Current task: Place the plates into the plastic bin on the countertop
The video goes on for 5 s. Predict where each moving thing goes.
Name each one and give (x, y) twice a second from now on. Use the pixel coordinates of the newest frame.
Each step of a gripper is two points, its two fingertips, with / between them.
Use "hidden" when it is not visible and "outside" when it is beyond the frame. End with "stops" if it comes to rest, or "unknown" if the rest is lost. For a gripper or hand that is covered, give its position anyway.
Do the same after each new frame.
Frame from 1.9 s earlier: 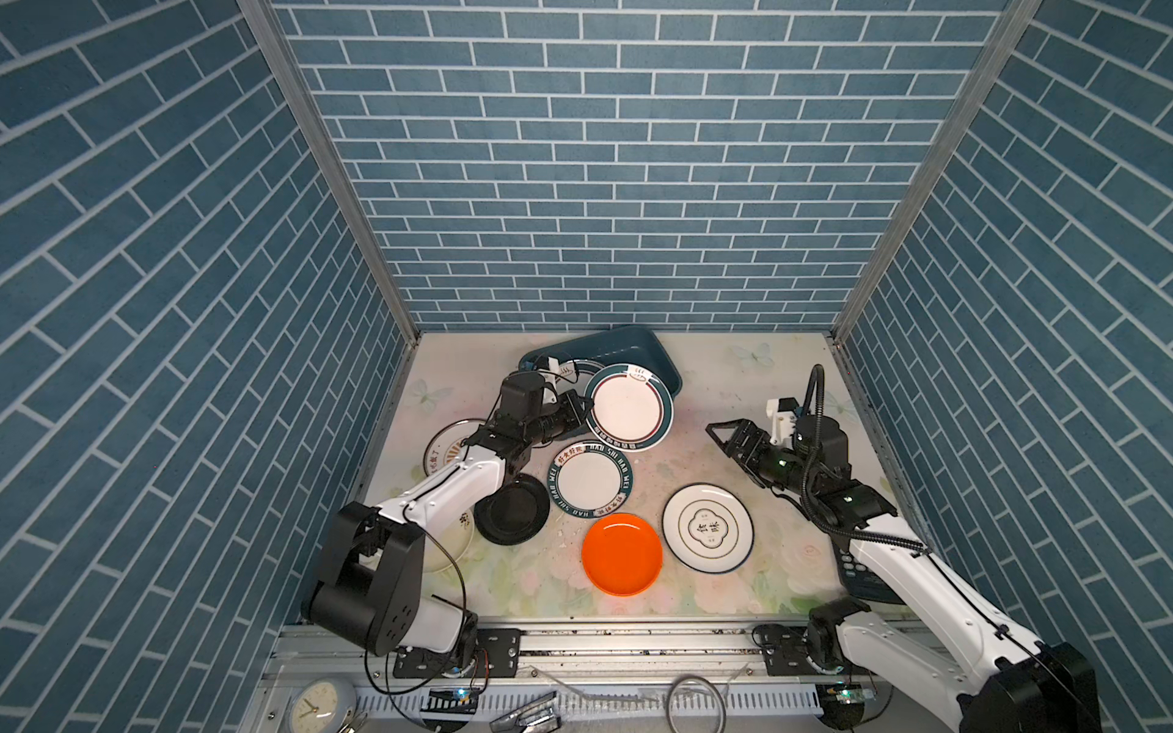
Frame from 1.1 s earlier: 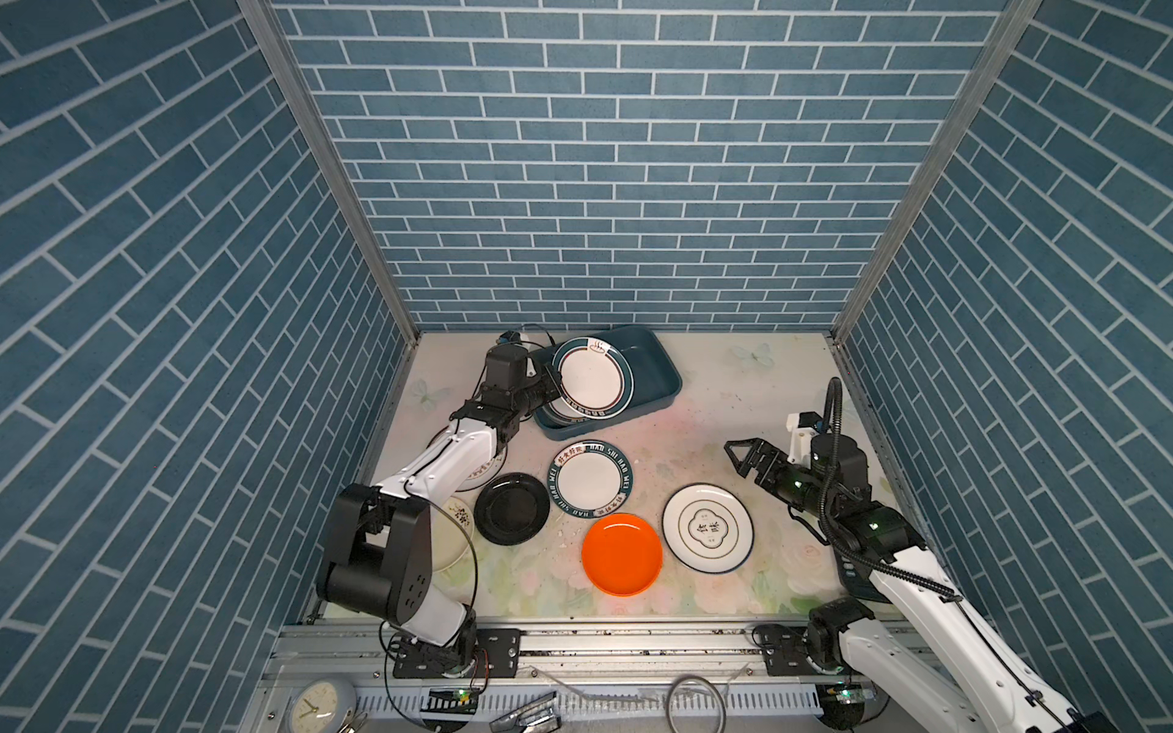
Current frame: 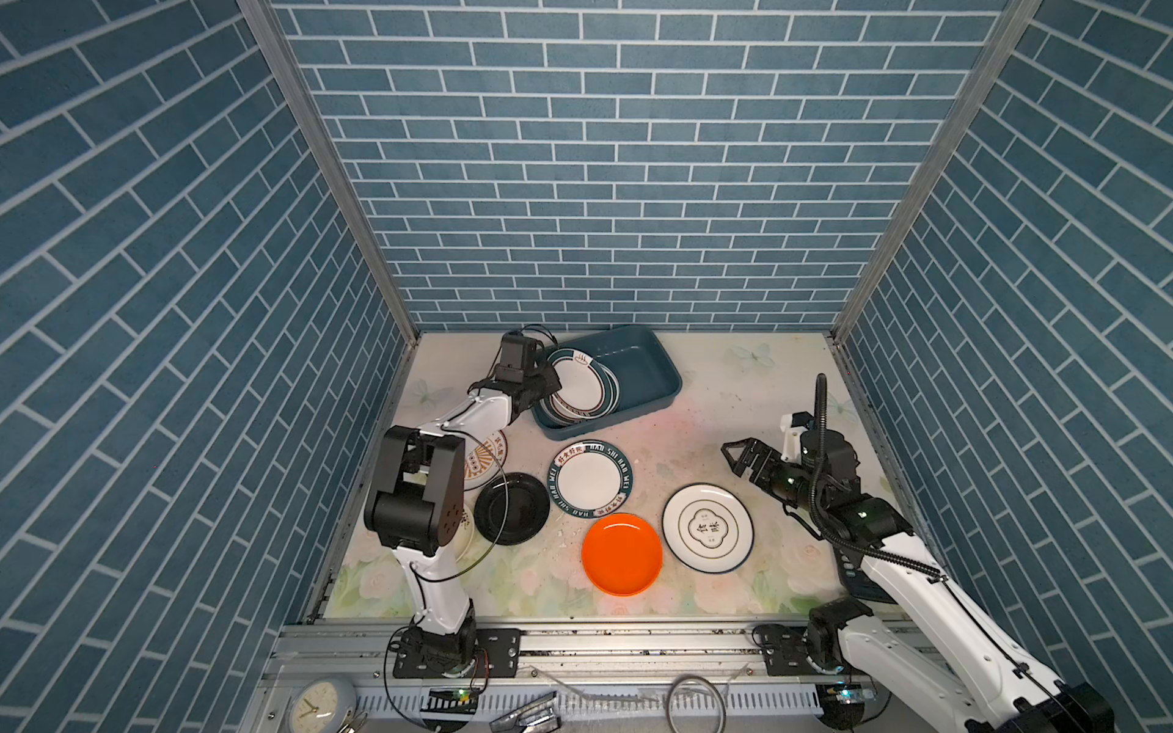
robot's left gripper: (549, 378)/(551, 377) (538, 384)/(563, 373) (530, 372)/(567, 357) (523, 385)/(560, 369) (506, 424)/(545, 408) (512, 455)/(549, 437) stops
robot's right gripper: (723, 448)/(755, 467) (724, 447)/(756, 467) (724, 447)/(756, 467) (721, 451)/(753, 471) (698, 453)/(728, 470) (677, 461)/(703, 474) (655, 464)/(677, 473) (636, 473)/(646, 477) (629, 477)/(636, 480) (627, 475)/(629, 476) (628, 468)/(629, 469)

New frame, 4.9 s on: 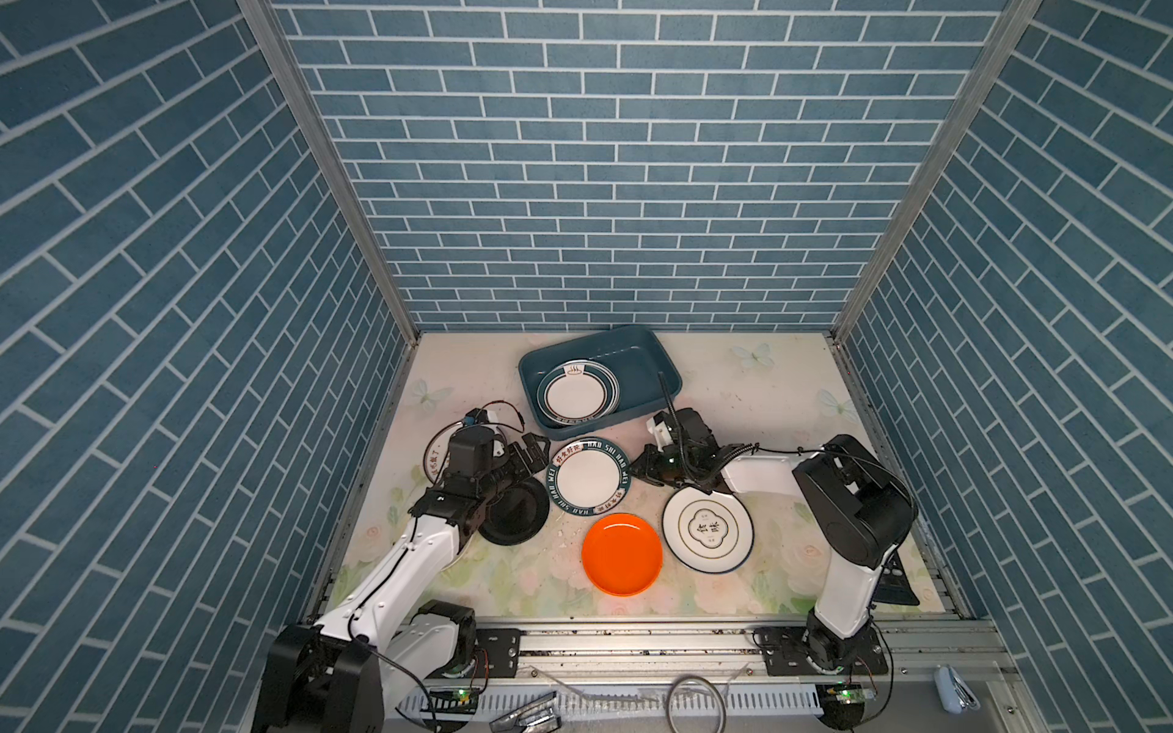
white plate with lettered green rim: (588, 476) (599, 470) (610, 459) (617, 448) (621, 443) (624, 441) (630, 433) (636, 432) (635, 426) (610, 406) (584, 389)
robot's left gripper: (514, 460)/(548, 441) (510, 458)/(545, 440) (515, 458)/(549, 438) (527, 453)/(556, 433) (550, 456)/(577, 438) (579, 454)/(594, 444) (594, 446)/(598, 443) (601, 436)/(603, 435) (603, 428)/(605, 427) (586, 403)/(588, 402) (551, 388)/(553, 387)
robot's right gripper: (627, 470)/(628, 471) (637, 463)/(638, 463) (649, 448)/(650, 449) (659, 439)/(660, 440) (664, 436)/(666, 436) (666, 434)/(667, 435) (670, 431)/(671, 432) (662, 435)/(679, 442) (664, 432)/(693, 439) (682, 436)/(712, 441) (693, 445)/(723, 450)

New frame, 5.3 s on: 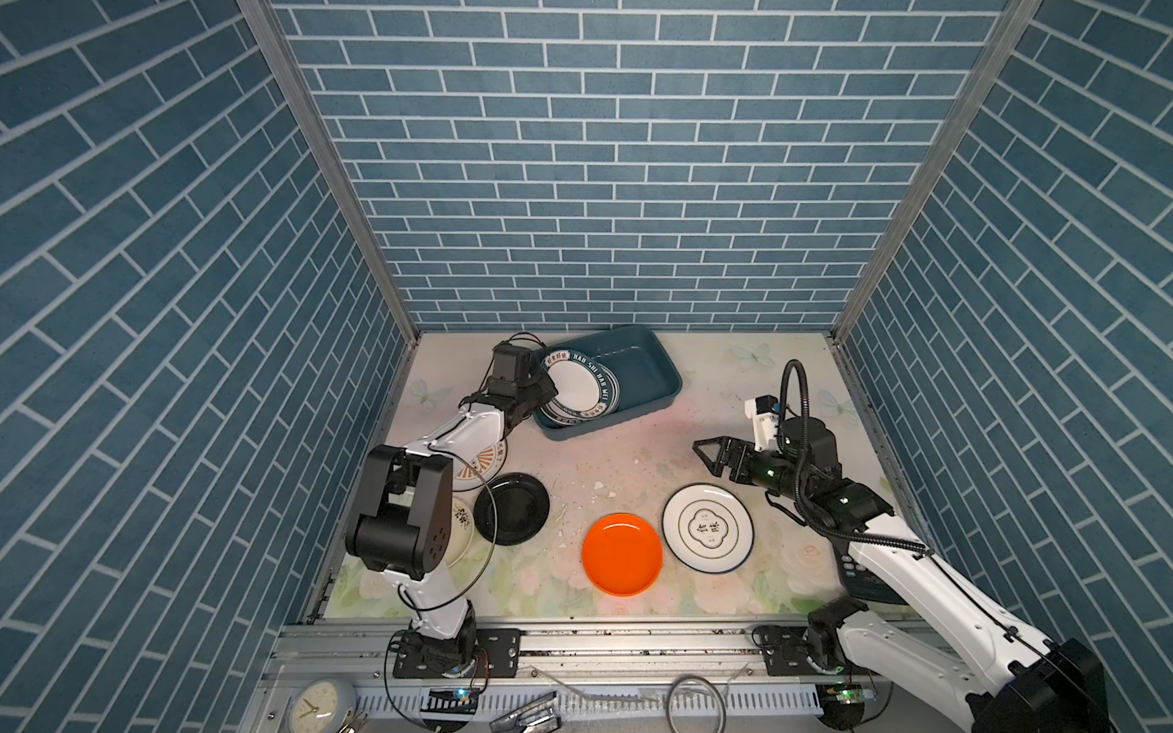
robot's left gripper: (547, 385)/(548, 384) (541, 389)/(559, 377) (535, 385)/(568, 364) (516, 371)/(553, 351) (445, 434)/(483, 404) (420, 472)/(450, 434) (430, 474)/(449, 438) (435, 464)/(445, 435) (439, 454)/(444, 437) (428, 454)/(435, 438) (417, 469)/(426, 452)
robot's right gripper: (695, 445)/(725, 451) (696, 445)/(725, 452) (697, 441)/(726, 450) (697, 424)/(727, 433) (691, 410)/(722, 418) (686, 406)/(714, 414) (685, 404)/(711, 415) (686, 400)/(711, 413) stops

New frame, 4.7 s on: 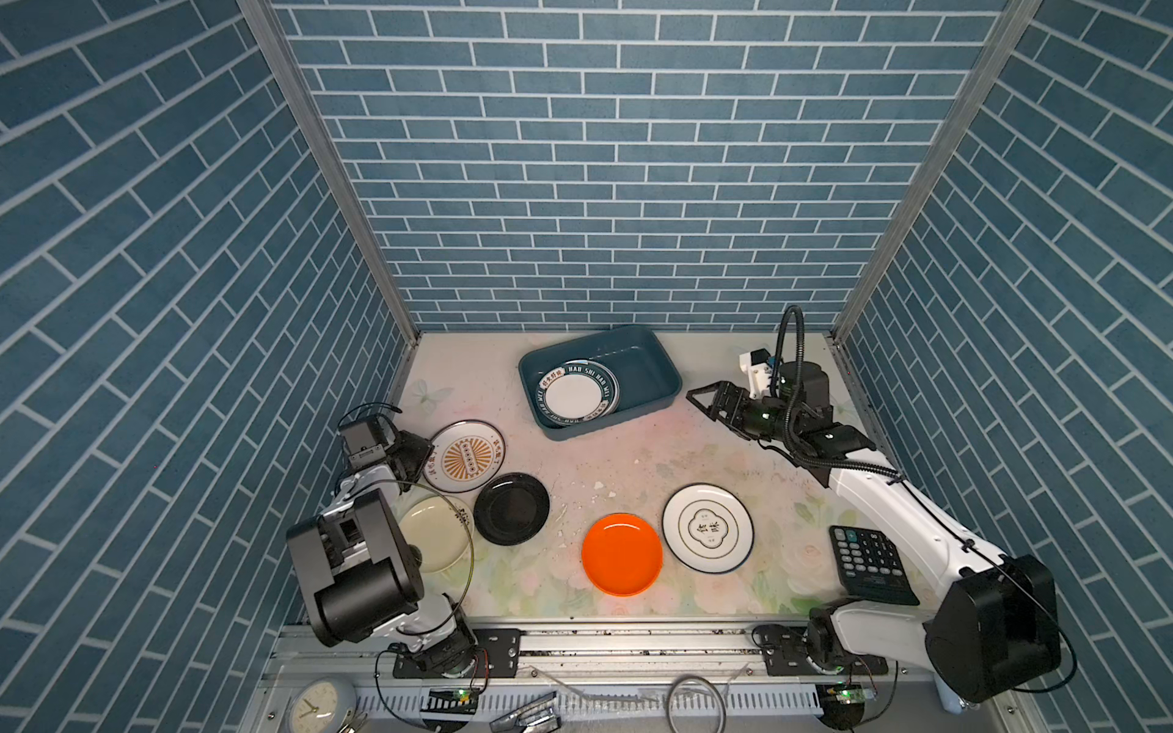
white plate with orange sunburst: (464, 454) (464, 454) (467, 452) (472, 448) (474, 437) (470, 433) (487, 404) (533, 381) (580, 381) (596, 383) (596, 383)
robot's left gripper: (420, 458)/(428, 441) (418, 477)/(428, 460) (425, 476)/(433, 461) (435, 468)/(439, 460) (442, 455)/(443, 453) (439, 452)/(440, 450) (437, 421)/(438, 419) (500, 390)/(502, 389) (544, 388)/(545, 386) (556, 385)/(557, 384) (553, 392)/(564, 382)
robot's right gripper: (689, 394)/(712, 409) (695, 393)/(716, 409) (700, 392)/(721, 409) (701, 388)/(721, 406) (702, 389)/(721, 407) (702, 388)/(721, 408) (696, 391)/(713, 412) (670, 379)/(685, 398) (639, 378)/(653, 393) (635, 388)/(642, 396) (635, 388)/(635, 389)

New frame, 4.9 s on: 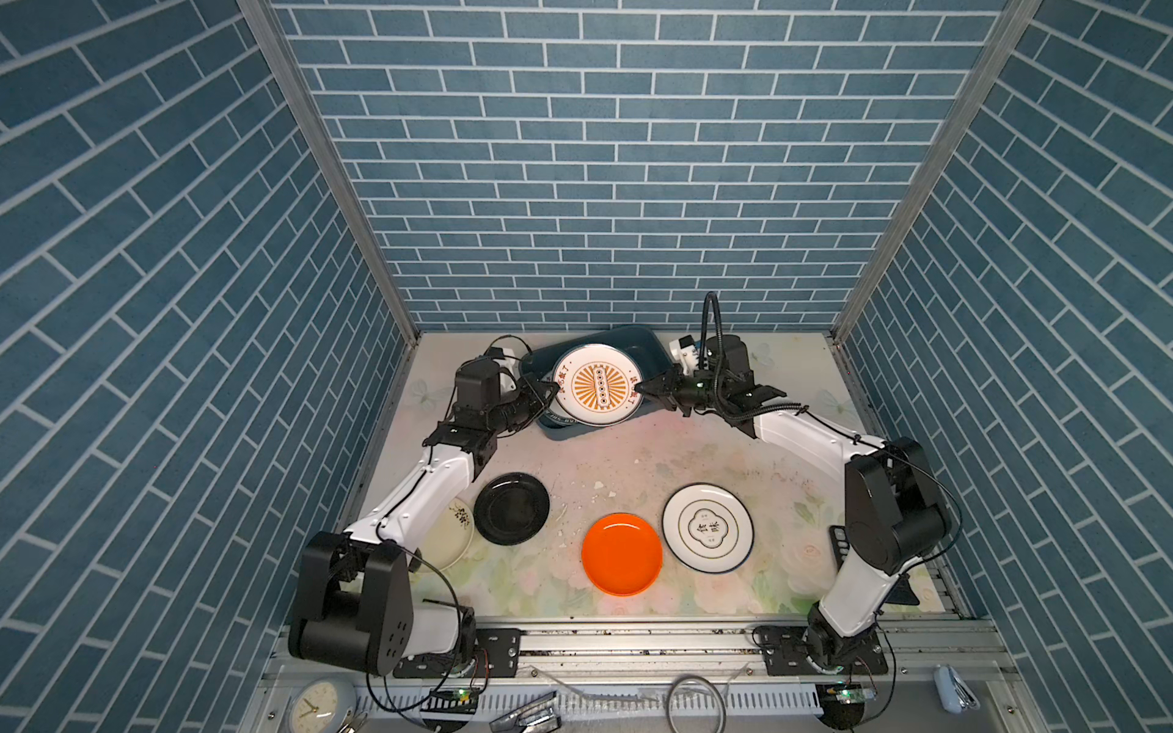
robot's left gripper: (557, 387)/(559, 385) (521, 398)/(553, 375) (502, 405)/(538, 382) (500, 408)/(537, 385) (500, 412)/(536, 389) (501, 414)/(537, 391) (511, 414)/(545, 392) (547, 412)/(578, 395) (578, 430)/(610, 417) (586, 426)/(617, 413) (592, 427)/(621, 414)
robot's right gripper: (635, 388)/(635, 389) (634, 372)/(635, 373) (613, 375)/(615, 376) (605, 378)/(606, 379) (595, 378)/(611, 383) (600, 386)/(626, 390) (652, 372)/(680, 376) (716, 454)/(747, 463) (737, 514)/(764, 532) (733, 529)/(758, 548) (728, 527)/(749, 546)

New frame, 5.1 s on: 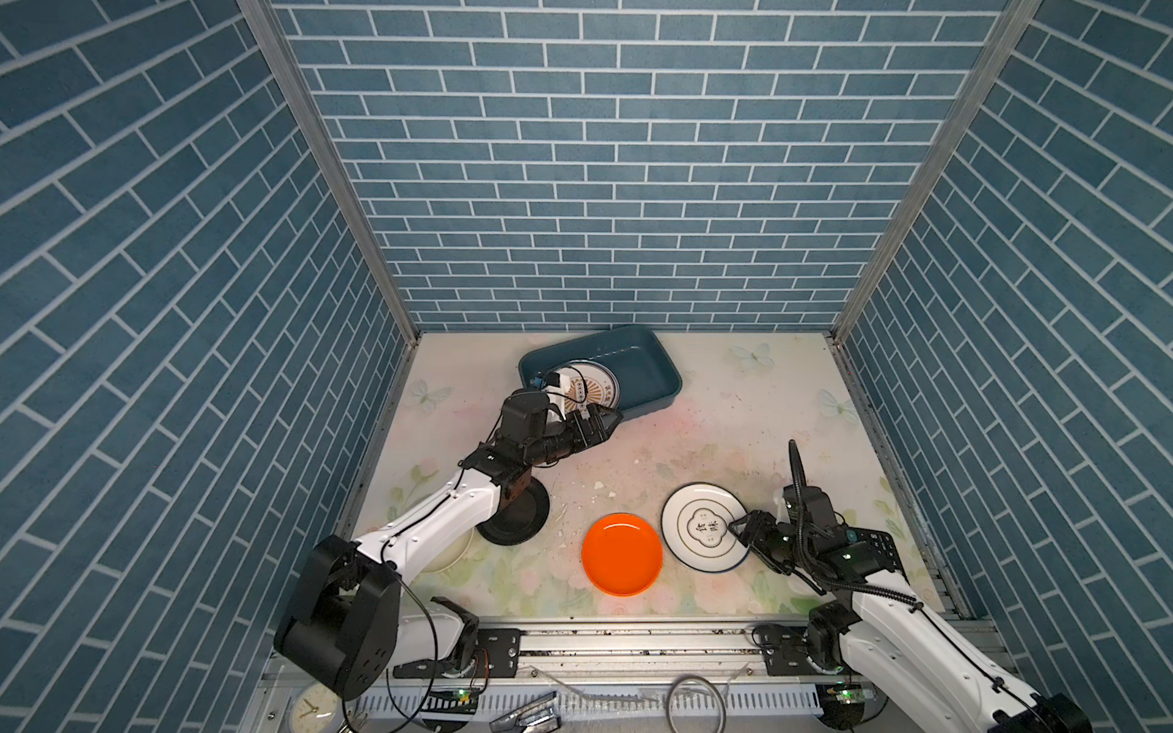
white plate with thin dark rim and central emblem: (706, 528) (700, 524) (700, 519) (701, 512) (703, 505) (703, 493) (696, 467) (684, 444) (674, 433) (669, 432) (664, 435)
robot's left gripper: (592, 428)/(622, 414) (593, 432)/(623, 418) (593, 434)/(623, 419) (593, 435)/(623, 420) (593, 436)/(623, 421) (594, 437)/(623, 422) (588, 437)/(619, 423) (598, 436)/(623, 422) (619, 436)/(636, 425) (631, 433)/(636, 430) (632, 434)/(633, 433)
robot's right gripper: (729, 527)/(747, 543) (733, 534)/(741, 541) (736, 531)/(739, 534) (738, 524)/(740, 526) (741, 516)/(743, 518) (741, 506)/(743, 508) (734, 470)/(736, 472) (720, 450)/(722, 451) (711, 444)/(712, 446) (704, 442)/(706, 443) (690, 426)/(708, 449)

